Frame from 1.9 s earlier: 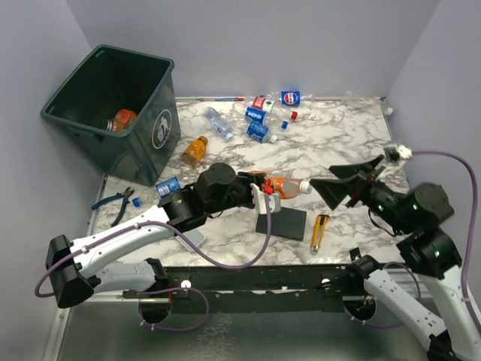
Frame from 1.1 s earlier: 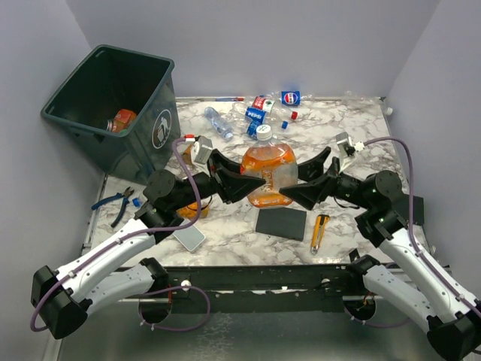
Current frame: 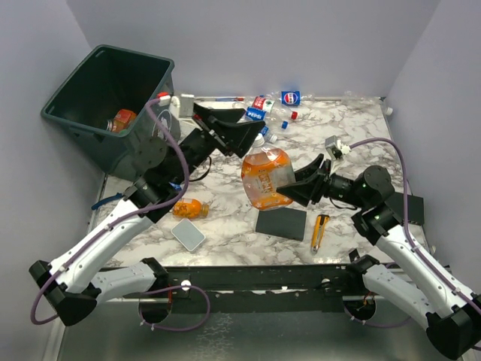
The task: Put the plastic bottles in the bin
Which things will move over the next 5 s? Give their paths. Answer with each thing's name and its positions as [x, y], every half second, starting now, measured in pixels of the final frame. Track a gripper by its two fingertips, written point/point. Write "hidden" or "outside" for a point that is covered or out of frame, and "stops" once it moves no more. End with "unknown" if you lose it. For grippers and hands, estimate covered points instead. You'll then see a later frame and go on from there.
large orange-label plastic bottle: [267, 174] [266, 174] [223, 143] [168, 104] [129, 80] [129, 90] [134, 99] [134, 104] stops
robot's left gripper: [245, 109]/[263, 120] [266, 132]/[272, 135] [255, 122]/[262, 124] [155, 36]/[169, 34] [119, 34]/[130, 31] [114, 46]/[124, 43] [120, 31]/[158, 15] [233, 112]/[266, 124] [210, 166]/[239, 177] [213, 177]/[240, 188] [215, 186]/[240, 198]
robot's right gripper: [278, 186]/[281, 177] [277, 186]/[280, 178] [278, 183]/[286, 165] [287, 185]/[302, 178] [285, 197]/[299, 194] [292, 206]/[305, 202] [294, 202]/[308, 199] [311, 156]/[335, 165] [326, 131]/[342, 149] [356, 115]/[358, 137] [353, 95]/[348, 114]

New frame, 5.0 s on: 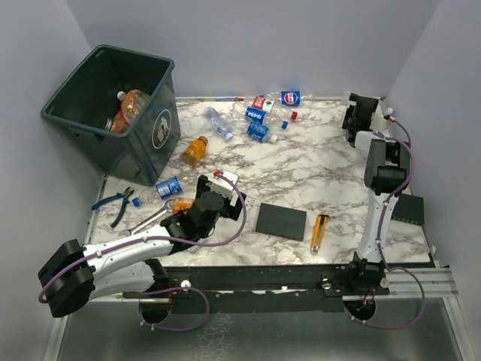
clear unlabelled plastic bottle: [367, 103] [367, 103] [367, 103] [367, 104] [359, 106] [325, 104] [303, 144] [296, 176] [293, 188] [292, 189] [289, 189]
robot's left gripper: [215, 186]/[240, 198] [217, 184]/[242, 197] [217, 184]/[241, 196] [217, 185]/[241, 197] [215, 180]/[240, 193] [211, 173]/[238, 183] [208, 169]/[234, 177] [271, 158]/[288, 179] [289, 163]/[305, 181] [294, 167]/[302, 177] [287, 167]/[294, 175]
robot's right gripper: [353, 95]/[348, 115] [358, 95]/[351, 113] [359, 92]/[352, 108] [357, 94]/[353, 105] [354, 101]/[350, 111] [318, 97]/[319, 108] [282, 165]/[290, 164] [287, 206]/[294, 199] [287, 210]/[295, 202] [286, 213]/[292, 203] [282, 212]/[290, 201]

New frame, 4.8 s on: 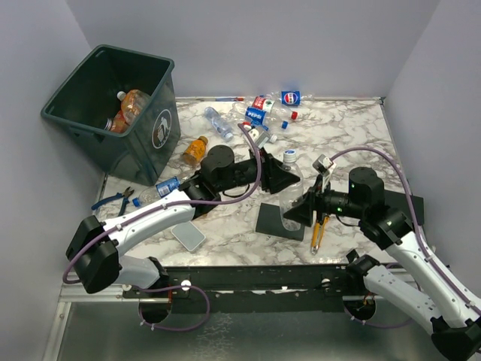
clear unlabelled plastic bottle: [291, 190] [286, 187] [282, 183] [280, 182] [278, 177] [259, 140] hidden hidden hidden hidden hidden
robot's left gripper: [292, 169]/[299, 178] [277, 162]/[283, 168] [276, 159]/[282, 165] [258, 140]/[270, 147] [274, 148]/[278, 149] [267, 133]/[271, 135] [147, 50]/[158, 47] [94, 62]/[103, 57] [107, 90]/[119, 84] [107, 75]/[141, 60] [199, 141]/[229, 146]
robot's right gripper: [285, 213]/[291, 204] [278, 209]/[288, 195] [273, 196]/[277, 190] [275, 196]/[278, 190] [273, 196]/[277, 190] [276, 193]/[285, 177] [298, 182]/[311, 174] [289, 197]/[303, 193] [289, 198]/[304, 195] [291, 190]/[308, 186] [273, 190]/[290, 186]

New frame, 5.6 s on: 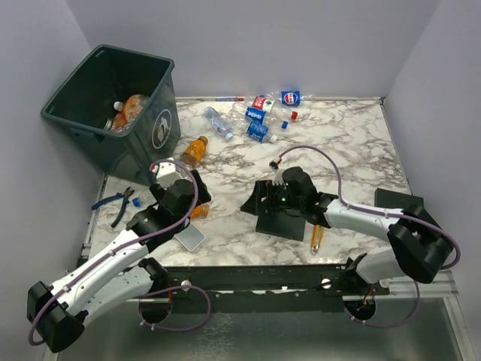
small orange juice bottle: [190, 208] [191, 208] [207, 202] [229, 197] [242, 196] [242, 197] [243, 196] [246, 194] [249, 191] stops
robot's left gripper: [178, 194]/[204, 185] [172, 214]/[196, 202] [188, 207]/[206, 197] [213, 199]/[226, 193] [220, 195]/[241, 188] [223, 181]/[236, 178] [226, 187]/[233, 186] [234, 193]/[239, 192] [220, 176]/[245, 177] [233, 186]/[253, 200] [237, 195]/[249, 202]
robot's right gripper: [241, 208]/[258, 206] [248, 209]/[263, 206] [250, 209]/[266, 205] [263, 201]/[281, 199] [267, 203]/[286, 202] [256, 209]/[265, 208] [245, 204]/[253, 205] [244, 194]/[257, 194] [257, 188]/[278, 187] [276, 194]/[296, 191] [278, 197]/[298, 195]

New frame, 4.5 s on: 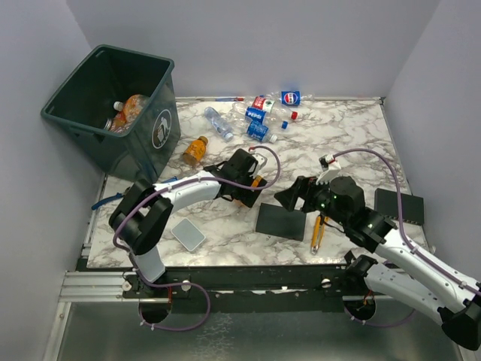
small orange juice bottle: [249, 191] [250, 190] [249, 181] [249, 172] [249, 165] [257, 166] [264, 166] [274, 171] [276, 178] [273, 179] [270, 176]
robot's left gripper: [233, 187]/[253, 200] [237, 195]/[249, 202] [243, 177]/[257, 183] [252, 172]/[260, 179] [256, 174]/[262, 184] [255, 175]/[261, 185] [254, 170]/[265, 185] [228, 157]/[246, 174] [261, 155]/[279, 169] [268, 159]/[282, 169] [272, 162]/[280, 168]
robot's right gripper: [276, 194]/[296, 191] [278, 197]/[298, 195] [287, 186]/[303, 184] [276, 180]/[287, 173] [258, 168]/[266, 157] [244, 173]/[251, 162] [244, 172]/[249, 165] [267, 175]/[276, 165] [268, 183]/[278, 173] [265, 185]/[275, 175] [261, 189]/[276, 174]

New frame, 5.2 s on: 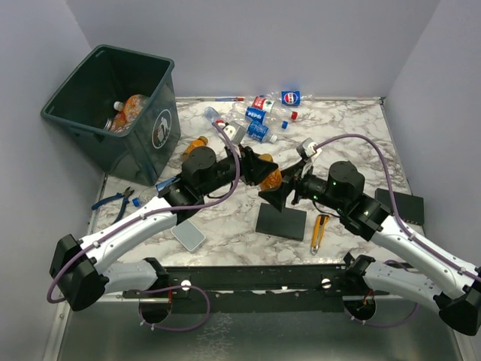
small orange juice bottle: [269, 175] [193, 112] [106, 82] hidden hidden [122, 127] stops
robot's left gripper: [269, 158]/[276, 163] [194, 85]/[209, 85] [79, 65]/[92, 56] [80, 94]/[100, 79] [127, 89]/[162, 75] [187, 173]/[214, 164] [180, 189]/[191, 166] [178, 197]/[185, 173] [181, 193]/[185, 172] [182, 194]/[186, 177] [202, 193]/[209, 178]
robot's right gripper: [259, 192]/[276, 174] [284, 179]/[304, 161] [281, 188]/[301, 178] [284, 188]/[304, 179] [282, 185]/[304, 177] [267, 186]/[289, 180] [266, 187]/[287, 181] [267, 187]/[288, 180] [269, 189]/[290, 182] [269, 190]/[290, 183] [270, 181]/[290, 174]

